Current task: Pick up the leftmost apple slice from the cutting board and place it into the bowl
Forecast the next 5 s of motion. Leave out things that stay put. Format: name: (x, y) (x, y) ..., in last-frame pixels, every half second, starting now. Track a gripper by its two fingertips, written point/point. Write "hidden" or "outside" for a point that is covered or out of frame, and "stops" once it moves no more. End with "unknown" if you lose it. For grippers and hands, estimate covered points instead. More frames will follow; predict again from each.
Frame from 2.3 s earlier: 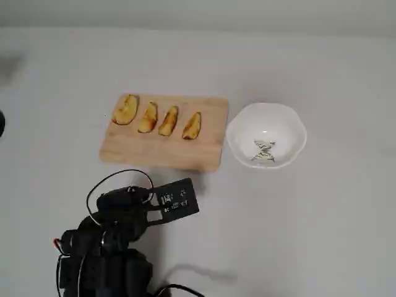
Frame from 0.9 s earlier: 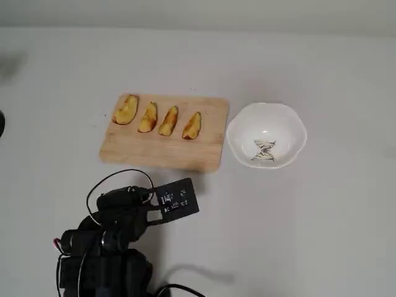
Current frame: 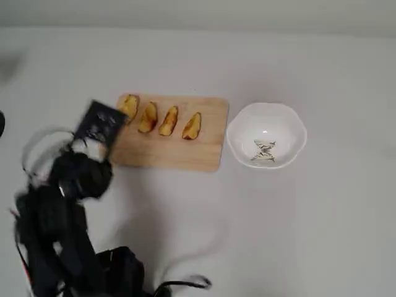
large apple slice: (126, 110) (126, 110) (126, 110) (126, 110) (126, 110) (126, 108) (176, 73) (218, 99) (261, 126) (267, 130) (272, 134)
black robot gripper: (99, 189)/(93, 184) (100, 143)/(93, 140) (112, 126)/(105, 122) (127, 120)/(112, 115) (139, 118)/(117, 111) (131, 113)/(120, 107) (173, 84)/(173, 69) (214, 110)/(218, 96) (256, 135)/(263, 122) (253, 140)/(263, 121) (240, 135)/(250, 114)

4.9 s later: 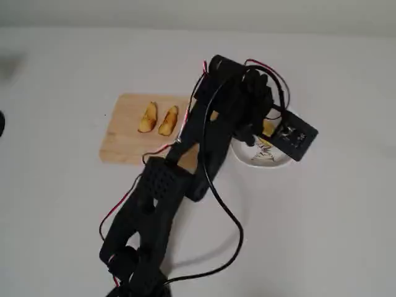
black robot gripper: (251, 144)/(263, 121) (189, 139)/(191, 125) (114, 193)/(113, 184) (127, 209)/(126, 201) (140, 225)/(140, 217) (146, 229)/(146, 221) (149, 230)/(150, 223) stops

